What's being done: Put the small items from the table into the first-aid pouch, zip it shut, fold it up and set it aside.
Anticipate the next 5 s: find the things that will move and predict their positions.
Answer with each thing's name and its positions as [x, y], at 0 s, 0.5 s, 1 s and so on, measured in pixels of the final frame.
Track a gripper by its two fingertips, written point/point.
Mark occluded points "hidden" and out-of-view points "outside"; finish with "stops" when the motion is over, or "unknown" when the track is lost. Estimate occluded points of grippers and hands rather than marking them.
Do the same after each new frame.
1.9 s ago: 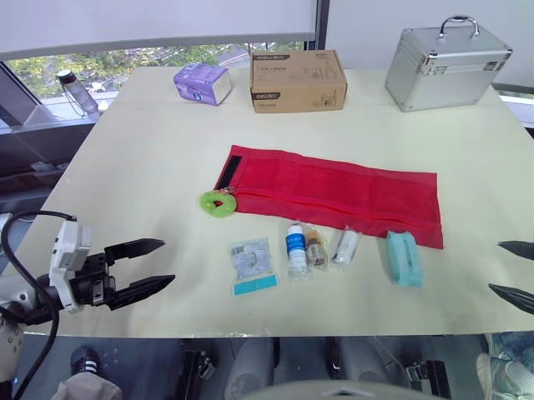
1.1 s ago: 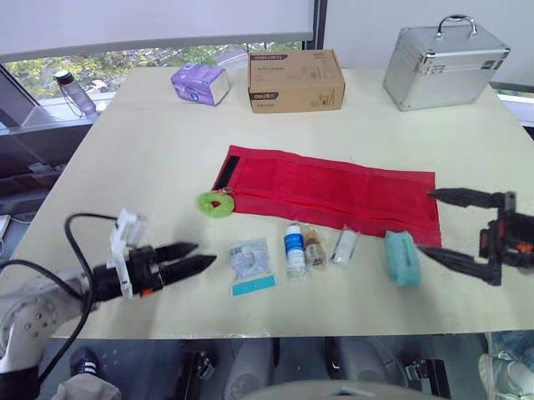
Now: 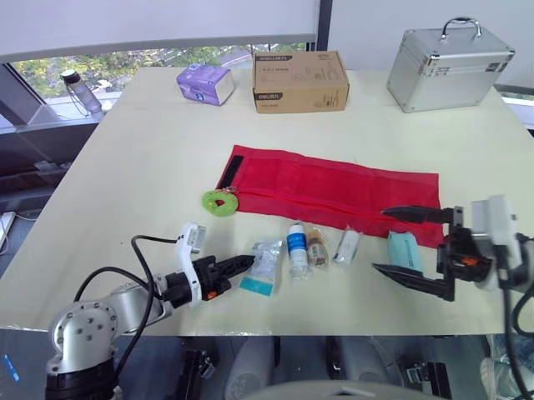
red first-aid pouch: [330, 194] [330, 194] [330, 194] [330, 194] [330, 194] [328, 193] [327, 191] [332, 191] [359, 188] [364, 185] [361, 184]
clear packet with teal header: [262, 267] [273, 214] [283, 193] [288, 191] [316, 198] [345, 197] [353, 195] [360, 201] [340, 192] [316, 199] [297, 208]
left gripper: [253, 256]/[255, 258] [263, 207]/[264, 209] [273, 186]/[275, 189] [277, 184]/[279, 187] [247, 192]/[265, 203] [229, 172]/[245, 194] [241, 174]/[248, 195] [254, 187]/[258, 195] [290, 185]/[293, 189] [297, 180]/[299, 183] [294, 184]/[296, 186]
right gripper: [380, 212]/[371, 265] [327, 198]/[308, 219] [288, 201]/[282, 206] [287, 196]/[284, 199] [317, 202]/[314, 205] [345, 200]/[343, 203] [353, 199]/[352, 202] [360, 205]/[359, 207] [341, 196]/[338, 199] [317, 201]/[315, 204] [298, 209]/[296, 212]

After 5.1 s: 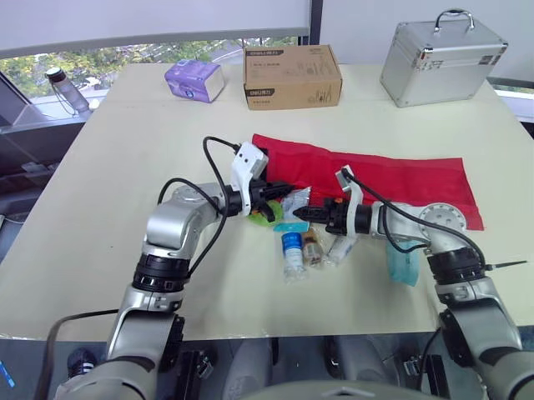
red first-aid pouch: [360, 183] [353, 181] [347, 178] [337, 177] [329, 176] [328, 176] [327, 177] [325, 173] [319, 175] [322, 175] [325, 175]
clear packet with teal header: [293, 209] [289, 204] [289, 199] [287, 204] [285, 207] [280, 198] [276, 190] [275, 182] [259, 194] stops
white bottle with blue label: [293, 250] [290, 250] [288, 250] [288, 251] [289, 251] [288, 251] [288, 251] [290, 252] [289, 260] stops
left gripper: [293, 185]/[295, 188] [285, 192]/[288, 195] [279, 195]/[282, 198] [279, 195]/[281, 198] [278, 195]/[280, 199] [276, 196]/[279, 200] [275, 198]/[278, 201] [276, 196]/[279, 199] [264, 202]/[267, 206] [271, 201]/[273, 205] [277, 200]/[280, 204]
right gripper: [295, 211]/[292, 213] [292, 205]/[289, 208] [294, 199]/[291, 201] [294, 204]/[292, 207] [293, 207]/[290, 210] [285, 203]/[282, 206] [276, 198]/[275, 202] [276, 194]/[275, 198] [330, 184]/[316, 221] [312, 192]/[302, 218] [295, 199]/[288, 214]

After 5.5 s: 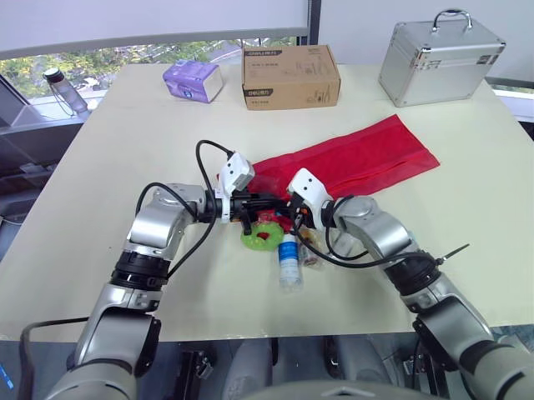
red first-aid pouch: [328, 175] [319, 178] [300, 181] [293, 182] [297, 182] [300, 182] [300, 192] [300, 192] [298, 191] stops
clear packet with teal header: [265, 192] [254, 193] [231, 186] [221, 179] [225, 178] [228, 177] [225, 184] [225, 184] hidden hidden hidden
left gripper: [284, 199]/[286, 202] [266, 203]/[269, 207] [236, 185]/[243, 197] [238, 175]/[246, 189] [268, 182]/[273, 190] [292, 188]/[295, 190] [289, 195]/[291, 198] [287, 194]/[290, 198] [281, 192]/[286, 200] [274, 190]/[281, 202] [271, 188]/[279, 204]
right gripper: [277, 207]/[275, 211] [326, 191]/[317, 221] [402, 190]/[385, 232] [440, 196]/[420, 239] [441, 198]/[420, 242] [440, 201]/[419, 245] [360, 227]/[339, 261] [303, 242]/[288, 264] [298, 239]/[285, 266] [294, 236]/[283, 268] [290, 235]/[280, 270]

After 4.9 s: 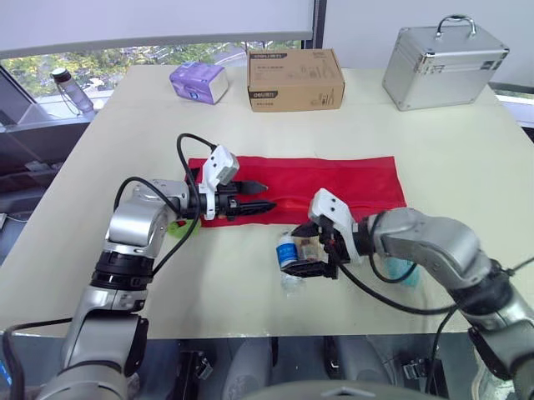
white bottle with blue label: [289, 261] [289, 260] [290, 259] [305, 231] [314, 218] [301, 206] [294, 201] [297, 198] [297, 188] [295, 185] [294, 181]
left gripper: [269, 188]/[277, 204] [280, 188]/[285, 201] [283, 191]/[286, 198] [283, 194]/[286, 197] [292, 192]/[294, 194] stops
right gripper: [290, 234]/[280, 269] [290, 239]/[280, 273] [287, 245]/[280, 266] [301, 221]/[297, 231] [310, 209]/[306, 216] [298, 198]/[294, 204] [294, 196]/[288, 204] [306, 209]/[292, 218] [305, 209]/[303, 211] [304, 203]/[302, 206] [303, 198]/[300, 200]

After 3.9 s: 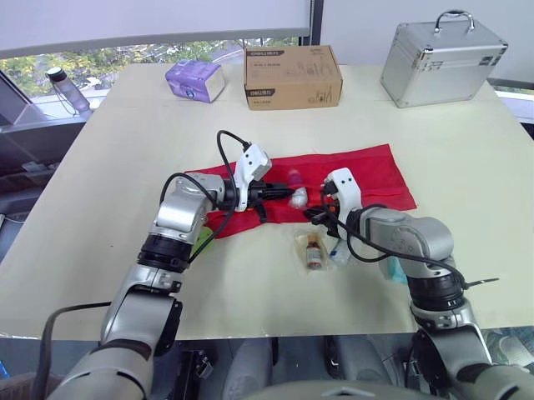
white bottle with blue label: [297, 189] [296, 186] [294, 182] [293, 178] [294, 178] [296, 178] [297, 178] [297, 178] [298, 179] [298, 179] [293, 181]
wrapped white gauze roll: [346, 248] [346, 248] [346, 248] [346, 248] [347, 248] [348, 248] [349, 248] [349, 246] [340, 225] [325, 204] [311, 192]
right gripper: [305, 210]/[303, 212] [304, 204]/[302, 207] [303, 199]/[301, 201] [302, 193]/[300, 196] [339, 210]/[327, 218] [376, 227]/[354, 241] [392, 242]/[363, 257] [356, 244]/[342, 250] [342, 223]/[336, 229] [327, 201]/[322, 206] [313, 191]/[309, 195]

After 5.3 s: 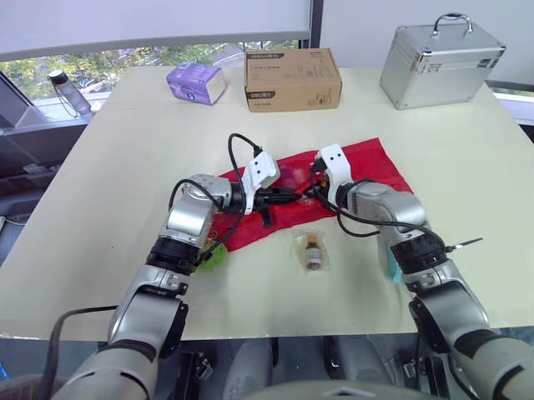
wrapped white gauze roll: [304, 187] [303, 185] [301, 181] [297, 173] [298, 173] [298, 173] [298, 172] [299, 172] [301, 172] hidden hidden
left gripper: [300, 194]/[302, 197] [299, 192]/[301, 195] [297, 191]/[299, 193] [294, 191]/[297, 193] [295, 190]/[297, 192] [293, 187]/[296, 190] [291, 185]/[294, 188] [293, 184]/[299, 191] [299, 179]/[312, 195] [310, 183]/[319, 195] [321, 190]/[324, 193]
right gripper: [306, 190]/[303, 193] [308, 194]/[305, 197] [307, 194]/[305, 197] [303, 185]/[301, 188] [324, 187]/[321, 190] [398, 216]/[388, 237] [459, 254]/[439, 305] [441, 246]/[419, 299] [443, 224]/[417, 273] [452, 205]/[421, 249] [462, 186]/[426, 226]

